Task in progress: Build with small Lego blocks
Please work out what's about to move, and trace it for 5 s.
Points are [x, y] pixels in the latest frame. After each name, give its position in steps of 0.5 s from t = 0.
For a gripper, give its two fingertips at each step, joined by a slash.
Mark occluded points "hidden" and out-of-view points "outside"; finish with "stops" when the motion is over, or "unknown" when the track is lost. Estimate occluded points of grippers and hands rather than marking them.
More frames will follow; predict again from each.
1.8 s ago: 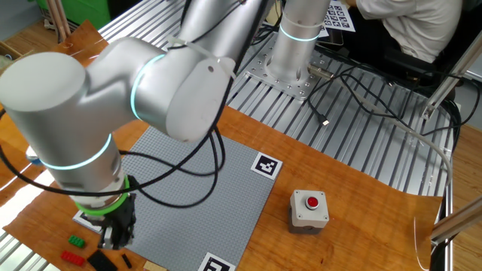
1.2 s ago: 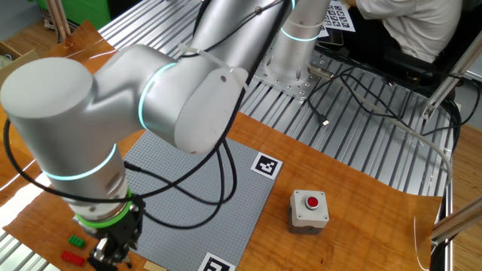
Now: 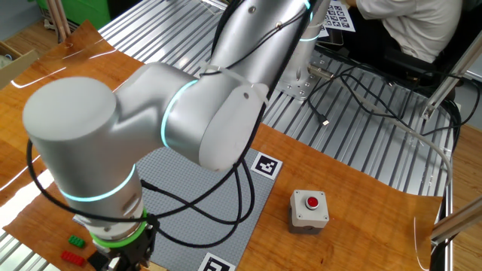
gripper: outside/[144, 268] outside/[148, 269] outside/[153, 266] outside/[156, 265] outside/[156, 264] outside/[155, 268] outside/[156, 269] outside/[157, 269] outside outside/[154, 269] [155, 267]/[155, 263]

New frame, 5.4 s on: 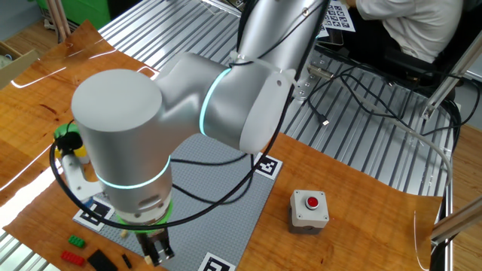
long tan Lego brick: [155, 257] [155, 246] [150, 242] [144, 238] [141, 237] stops
gripper: [159, 258]/[157, 255] [159, 246]/[156, 243] [153, 237]/[150, 235] [146, 235]/[142, 233] [144, 234]/[140, 233] [143, 236]/[140, 234] [144, 236]/[141, 234] [144, 237]/[141, 235] [145, 238]/[139, 234] [150, 240]/[136, 231] [151, 239]/[137, 231]

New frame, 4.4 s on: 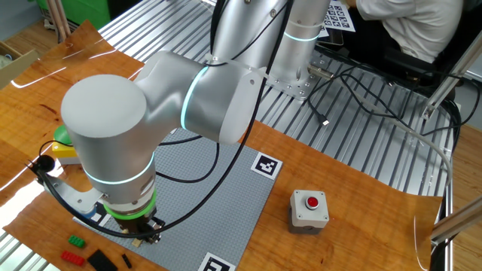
gripper: [149, 240]/[136, 232] [150, 239]/[136, 230] [149, 238]/[140, 232] [144, 234]/[144, 234] [144, 235]/[144, 235] [146, 233]/[146, 233] [148, 235]/[148, 235] [159, 235]/[155, 229] [165, 241]/[163, 234] [173, 252]/[174, 243] [176, 267]/[178, 258]

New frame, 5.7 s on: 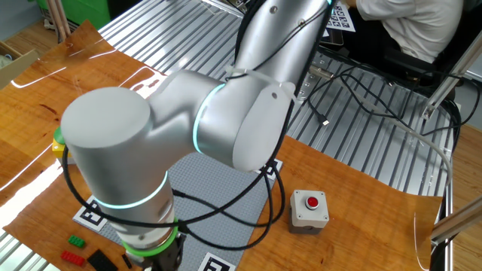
gripper: outside outside outside outside outside outside outside outside outside [182, 262]/[179, 258] [178, 249]/[174, 246]

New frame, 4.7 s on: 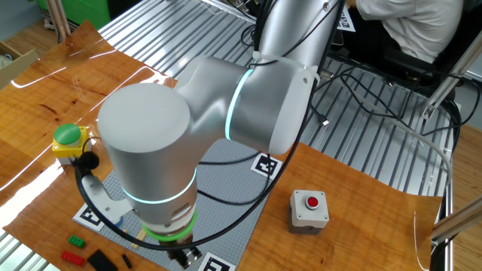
gripper: [182, 257]/[179, 254] [173, 245]/[170, 242] [162, 242]/[158, 240] [157, 242]/[153, 240] [154, 241]/[150, 239] stops

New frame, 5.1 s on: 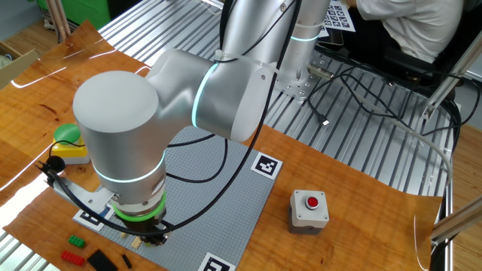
gripper: [154, 244]/[147, 240] [154, 243]/[147, 238] [155, 242]/[148, 238] [154, 240]/[154, 240] [153, 240]/[153, 240] [152, 239]/[152, 239] [151, 242]/[151, 242] [153, 238]/[153, 238] [161, 239]/[161, 239] [170, 246]/[170, 246] [178, 263]/[178, 263]

